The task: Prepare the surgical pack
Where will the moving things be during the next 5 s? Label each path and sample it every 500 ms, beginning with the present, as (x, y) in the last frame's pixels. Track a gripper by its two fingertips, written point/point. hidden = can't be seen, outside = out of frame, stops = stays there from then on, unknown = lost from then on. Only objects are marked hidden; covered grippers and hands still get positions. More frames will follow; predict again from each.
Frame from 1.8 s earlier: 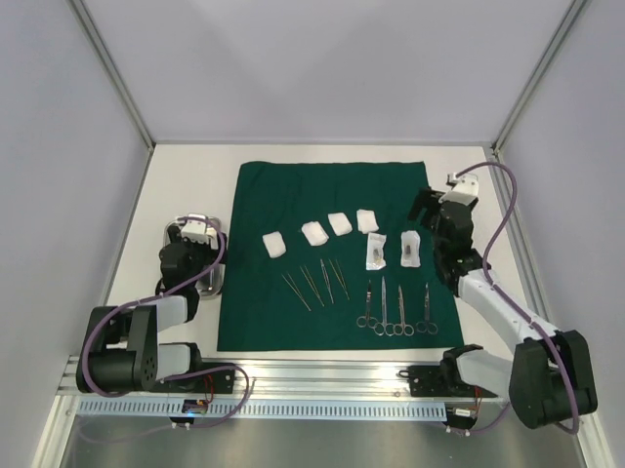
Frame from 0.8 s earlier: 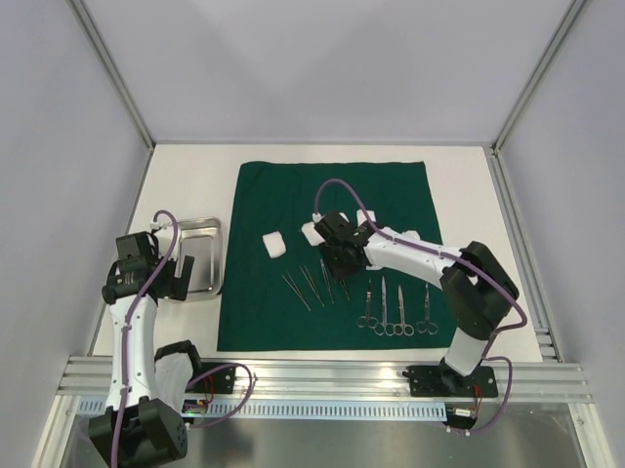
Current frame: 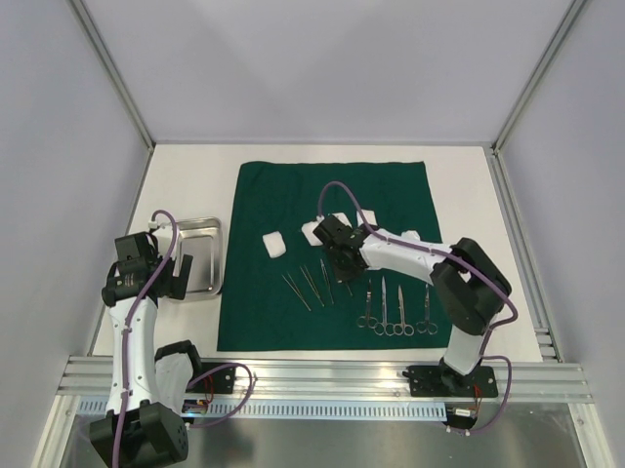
steel tweezers: (343, 276) (288, 231) (248, 248) (211, 264) stops
pointed steel tweezers: (327, 281) (327, 281) (327, 281) (327, 281) (327, 281) (327, 281) (327, 281) (327, 281) (327, 281) (292, 260) (227, 227)
robot's left gripper: (144, 282)/(178, 287) (139, 268)/(175, 273) (140, 256)/(176, 259) stops
robot's right gripper: (345, 278)/(345, 278) (288, 236)/(288, 236) (207, 253)/(207, 253) (214, 262)/(214, 262) (213, 263)/(215, 263) (211, 264)/(214, 264) (207, 263)/(214, 262) (289, 255)/(304, 251) (322, 285)/(332, 282) (324, 281)/(324, 281) (224, 227)/(224, 227)

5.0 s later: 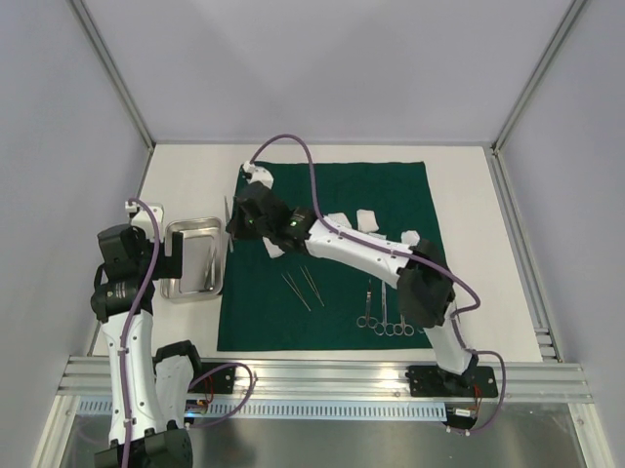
pointed steel tweezers: (228, 223) (208, 263) (208, 265) (210, 266) (207, 267) (204, 266) (203, 265) (203, 265) (204, 266) (206, 266) (210, 266)
robot's left gripper: (137, 257)/(174, 258) (136, 257)/(173, 258) (136, 257)/(174, 258) (136, 257)/(174, 258) (136, 257)/(174, 258) (136, 257)/(174, 258) (154, 260)/(173, 262) (187, 270)/(191, 270) (188, 264)/(192, 265) (198, 254)/(203, 255) (205, 253)/(210, 255)
robot's right gripper: (232, 227)/(232, 227) (215, 255)/(215, 255) (216, 254)/(216, 254) (218, 256)/(218, 256) (215, 256)/(219, 256) (213, 255)/(221, 255) (242, 232)/(250, 231) (320, 254)/(327, 253) (338, 260)/(344, 260) (337, 262)/(343, 262) (327, 272)/(332, 271)

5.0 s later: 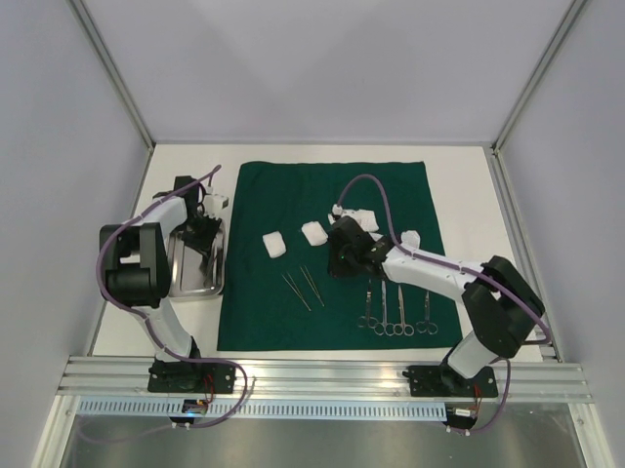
steel tweezers: (311, 285) (293, 271) (274, 256) (247, 238) (211, 243) (201, 261) stops
robot's left gripper: (205, 253)/(210, 255) (180, 251)/(188, 252) (165, 270)/(183, 274) (156, 270)/(181, 274) (148, 267)/(178, 272) (150, 267)/(180, 271) (150, 267)/(180, 271) (151, 267)/(181, 271) (155, 268)/(184, 273) stops
robot's right gripper: (329, 271)/(334, 271) (309, 283)/(319, 280) (316, 284)/(316, 284) (242, 233)/(242, 233) (201, 254)/(201, 254) (206, 257)/(206, 257) (208, 256)/(210, 256) (207, 255)/(210, 256) (204, 254)/(210, 256) (230, 246)/(238, 245) (294, 283)/(306, 277)

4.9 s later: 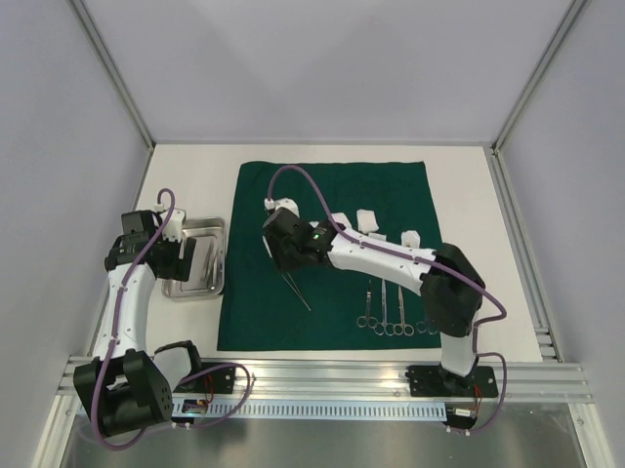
steel tweezers: (296, 291) (296, 291) (297, 290) (267, 280) (236, 271) (206, 261) stops
robot's right gripper: (279, 266)/(293, 260) (299, 294)/(308, 289) (301, 292)/(301, 292) (221, 237)/(221, 237) (208, 261)/(208, 261) (206, 260)/(207, 260) (205, 259)/(207, 259) (204, 259)/(207, 260) (203, 244)/(207, 245) (332, 243)/(343, 244) (367, 293)/(375, 294)

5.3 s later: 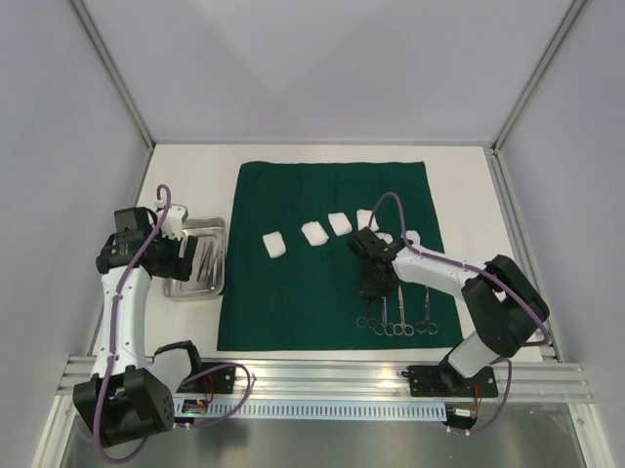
steel surgical scissors: (367, 310) (366, 310) (356, 300) (308, 263) (266, 238) (247, 233) (241, 232) (208, 241) (189, 263) (188, 270) (192, 270)
robot's left gripper: (162, 265)/(191, 271) (162, 265)/(191, 271) (162, 264)/(190, 270) (169, 244)/(195, 253) (215, 231)/(234, 244) (232, 236)/(245, 245) (240, 244)/(242, 245) (217, 253)/(217, 253) (188, 270)/(188, 270) (186, 277)/(186, 277) (188, 278)/(189, 278)
robot's right gripper: (366, 297)/(372, 297) (368, 297)/(368, 297) (357, 288)/(358, 288) (318, 248)/(319, 249) (262, 220)/(263, 220) (252, 219)/(252, 219) (246, 218)/(247, 218) (244, 224)/(254, 226) (272, 235)/(283, 237) (295, 237)/(305, 239) (307, 241)/(317, 242)

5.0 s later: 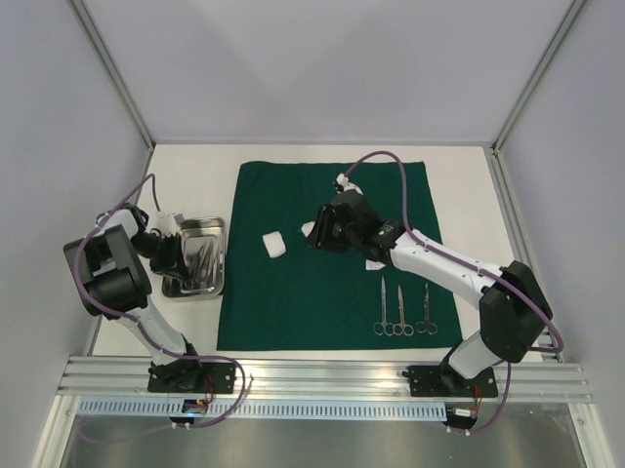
long steel surgical scissors: (384, 312) (384, 312) (384, 312) (385, 312) (383, 311) (361, 293) (333, 269) (311, 253) (303, 250) (297, 250) (292, 252)
robot's left gripper: (188, 278)/(189, 278) (181, 276)/(190, 274) (175, 269)/(187, 268) (171, 268)/(185, 268) (172, 270)/(186, 271) (174, 271)/(188, 272) (207, 253)/(219, 259) (276, 252)/(286, 265) (291, 258)/(299, 268) (293, 264)/(293, 264) (254, 262)/(254, 262)
robot's right gripper: (307, 241)/(317, 242) (338, 244)/(350, 247) (378, 288)/(391, 290) (381, 302)/(389, 303) (384, 302)/(385, 302) (379, 295)/(379, 295) (343, 260)/(344, 260) (312, 242)/(312, 242) (307, 238)/(307, 238) (304, 237)/(304, 237) (296, 236)/(313, 241)

